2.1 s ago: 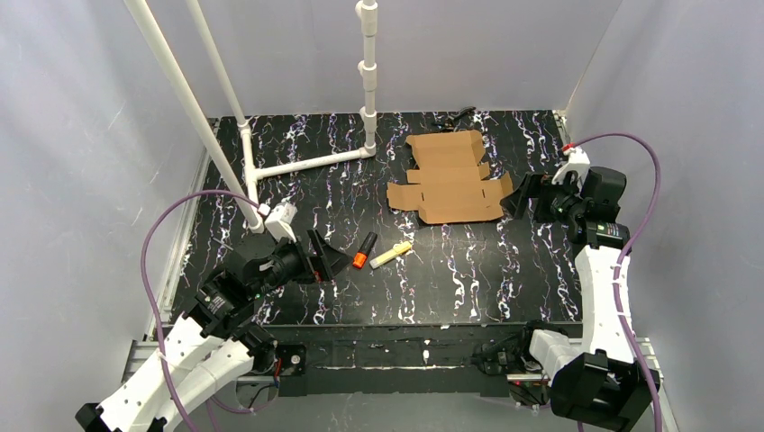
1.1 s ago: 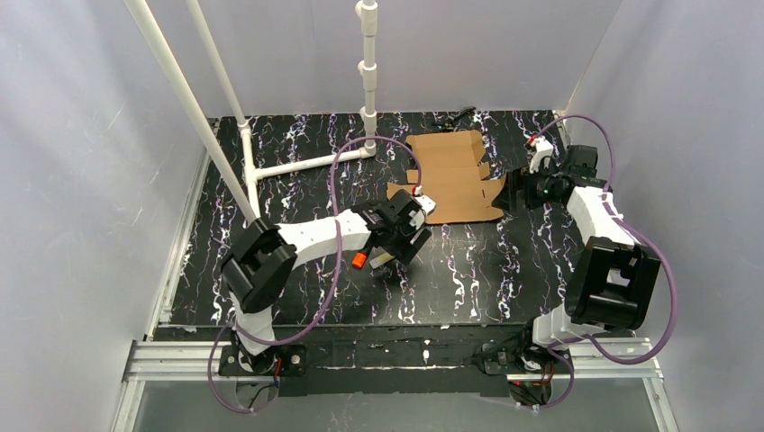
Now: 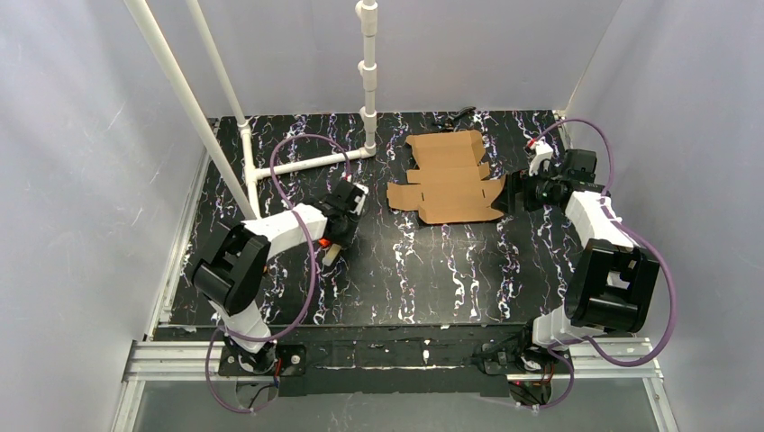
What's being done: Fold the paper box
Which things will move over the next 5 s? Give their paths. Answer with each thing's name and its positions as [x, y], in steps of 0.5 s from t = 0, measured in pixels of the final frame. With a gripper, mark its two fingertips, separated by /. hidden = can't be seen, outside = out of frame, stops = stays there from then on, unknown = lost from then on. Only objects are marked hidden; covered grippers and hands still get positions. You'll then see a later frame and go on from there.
brown cardboard box blank: [450, 180] [450, 180] [450, 180] [439, 207] [429, 232] [423, 246] [423, 248] [423, 248] [421, 249] [413, 252] [405, 255]
robot's left gripper: [336, 238]/[344, 241] [329, 222]/[360, 230] [335, 263]/[363, 260] [349, 258]/[373, 252] [352, 269]/[376, 258] [356, 283]/[381, 273] [344, 253]/[368, 243] [362, 238]/[385, 222] [377, 231]/[379, 230] [382, 217]/[384, 217] [360, 232]/[361, 232]
robot's right gripper: [493, 204]/[516, 197] [504, 182]/[526, 179] [502, 187]/[505, 187] [498, 202]/[498, 202] [486, 233]/[486, 233] [483, 233]/[483, 233] [483, 234]/[483, 234] [482, 234]/[482, 234] [482, 234]/[482, 234] [480, 209]/[480, 209] [452, 220]/[456, 217]

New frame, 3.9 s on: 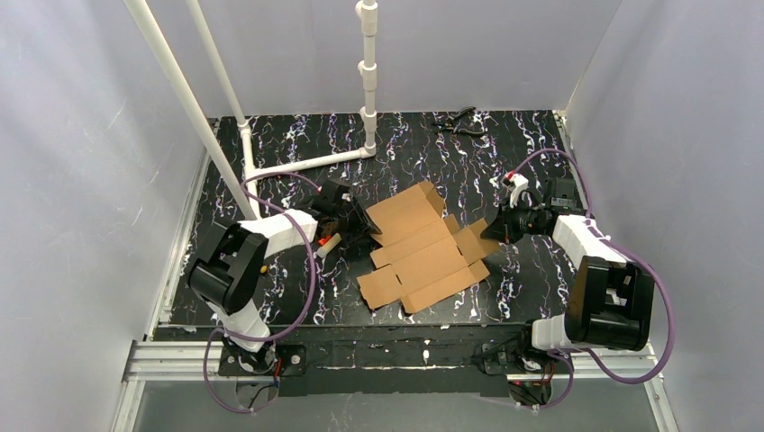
brown cardboard box blank: [423, 248] [415, 251] [407, 254] [400, 258] [397, 253] [394, 247] [395, 246] [396, 246] [399, 247] [402, 254] [401, 258]
robot's left gripper: [372, 238]/[380, 232] [383, 223]/[384, 222] [364, 225]/[365, 225] [360, 237]/[362, 237] [354, 232]/[356, 232] [353, 229]/[355, 229] [357, 230]/[358, 230] [344, 232]/[377, 234] [320, 220]/[355, 233] [376, 191]/[401, 205] [385, 204]/[398, 218]
robot's right gripper: [482, 234]/[482, 234] [484, 222]/[484, 222] [453, 216]/[454, 216] [453, 234]/[465, 224] [453, 245]/[469, 232] [447, 211]/[457, 193] [426, 204]/[433, 195] [428, 202]/[428, 202] [441, 208]/[441, 208] [441, 214]/[441, 214] [440, 215]/[440, 215]

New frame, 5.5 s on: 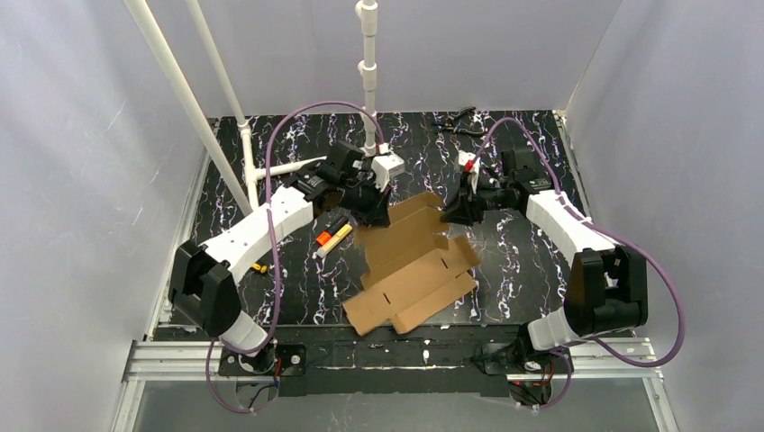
brown cardboard box blank: [408, 264] [397, 255] [395, 245] [384, 227] [384, 237] [403, 250] [399, 248] [396, 247] [394, 243] [392, 238] [396, 228]
robot's left gripper: [388, 222]/[388, 223] [371, 225]/[373, 226] [370, 226]/[372, 227] [373, 209]/[374, 209] [382, 207]/[383, 208] [385, 219]/[386, 220] [382, 218]/[383, 219] [371, 214]/[372, 215] [371, 216]/[373, 217] [372, 217]/[373, 217] [379, 204]/[380, 205]
robot's right gripper: [440, 219]/[441, 212] [448, 234]/[462, 217] [441, 223]/[446, 217] [435, 207]/[435, 207] [434, 202]/[434, 202] [432, 198]/[432, 198] [431, 204]/[436, 196] [447, 214]/[460, 196] [442, 236]/[456, 228] [444, 234]/[445, 233] [435, 215]/[435, 215]

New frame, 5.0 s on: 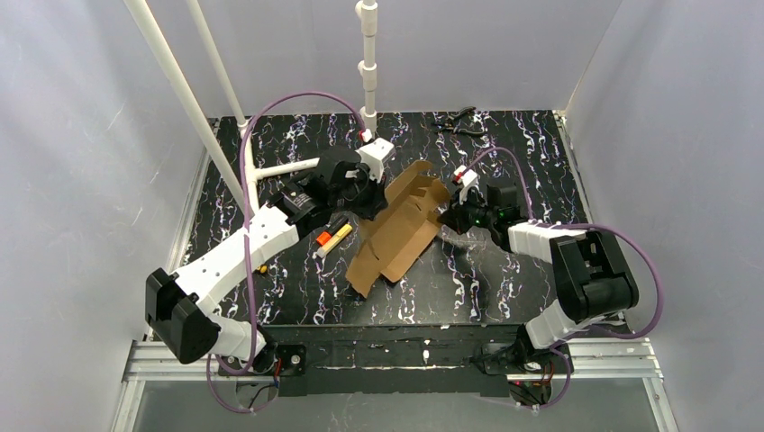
brown cardboard box blank: [396, 228] [401, 231] [401, 237] [401, 243] [401, 244] [400, 243] [402, 243] [406, 243] [406, 239] [402, 230] [398, 222]
robot's left gripper: [386, 203]/[388, 204] [396, 208]/[398, 209] [396, 219]/[397, 219] [395, 223]/[396, 224] [394, 222]/[395, 222] [393, 221]/[394, 221] [387, 220]/[388, 220] [382, 212]/[383, 213] [382, 207]/[384, 208] [385, 196]/[386, 197] [384, 189]/[386, 190]
robot's right gripper: [438, 217]/[438, 217] [440, 216]/[440, 216] [440, 221]/[440, 221] [440, 227]/[440, 227] [440, 227]/[440, 227] [438, 229]/[439, 228] [438, 236]/[444, 228] [449, 216]/[455, 203] [448, 211]/[457, 196] [444, 202]/[451, 188] [442, 186]/[442, 186]

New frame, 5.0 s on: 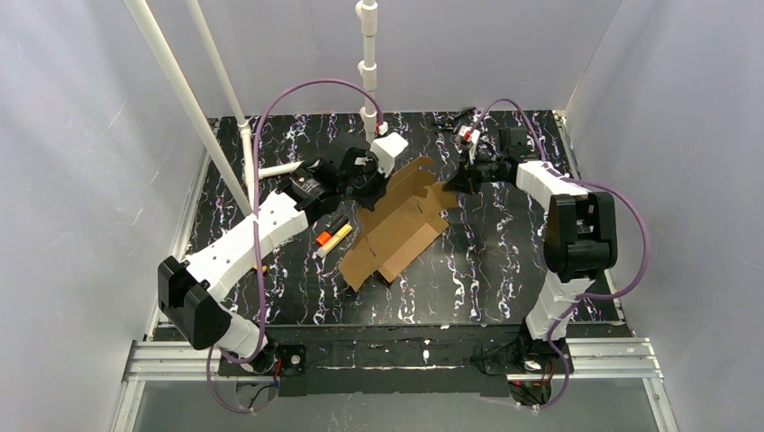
brown cardboard box blank: [398, 222] [391, 223] [390, 235] [391, 243] [392, 247] [394, 249] [393, 251] [395, 252] stops
robot's left gripper: [384, 192]/[385, 193] [383, 198]/[384, 199] [389, 220]/[390, 221] [392, 228]/[394, 228] [393, 233]/[394, 234] [390, 232]/[391, 232] [390, 233]/[391, 233] [393, 237]/[394, 238] [393, 239]/[394, 239] [387, 241]/[388, 242] [385, 242]/[386, 243]
robot's right gripper: [443, 187]/[443, 187] [442, 190]/[442, 190] [444, 206]/[444, 206] [444, 213]/[444, 213] [443, 224]/[443, 224] [442, 230]/[442, 229] [435, 240]/[436, 237] [431, 244]/[432, 240] [430, 246]/[431, 241] [436, 245]/[438, 238] [444, 248]/[448, 231]

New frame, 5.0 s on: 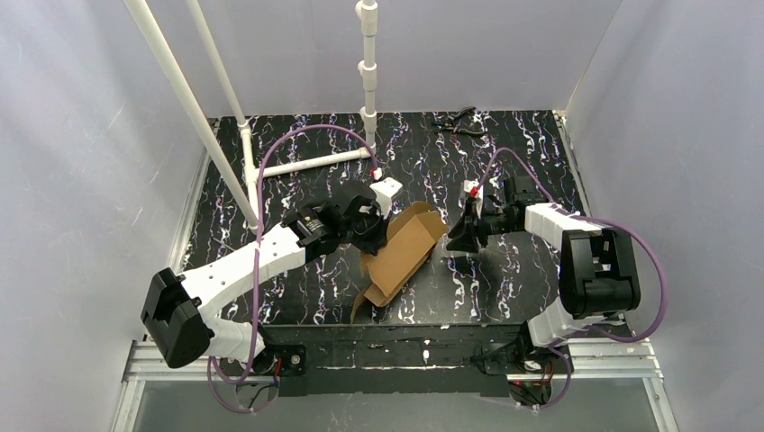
robot's left gripper: [385, 242]/[386, 243] [385, 242]/[386, 243] [383, 239]/[384, 239] [384, 236]/[385, 236] [387, 235]/[389, 236] [387, 235]/[388, 236] [384, 233]/[386, 233] [379, 231]/[381, 232] [367, 236]/[369, 237] stops
robot's right gripper: [445, 247]/[447, 236] [436, 243]/[442, 224] [434, 248]/[436, 228] [433, 254]/[433, 239] [428, 242]/[431, 231] [426, 234]/[427, 232] [430, 226]/[430, 226] [435, 235]/[435, 234] [436, 243]/[438, 239] [430, 246]/[432, 241] [433, 240]/[433, 240]

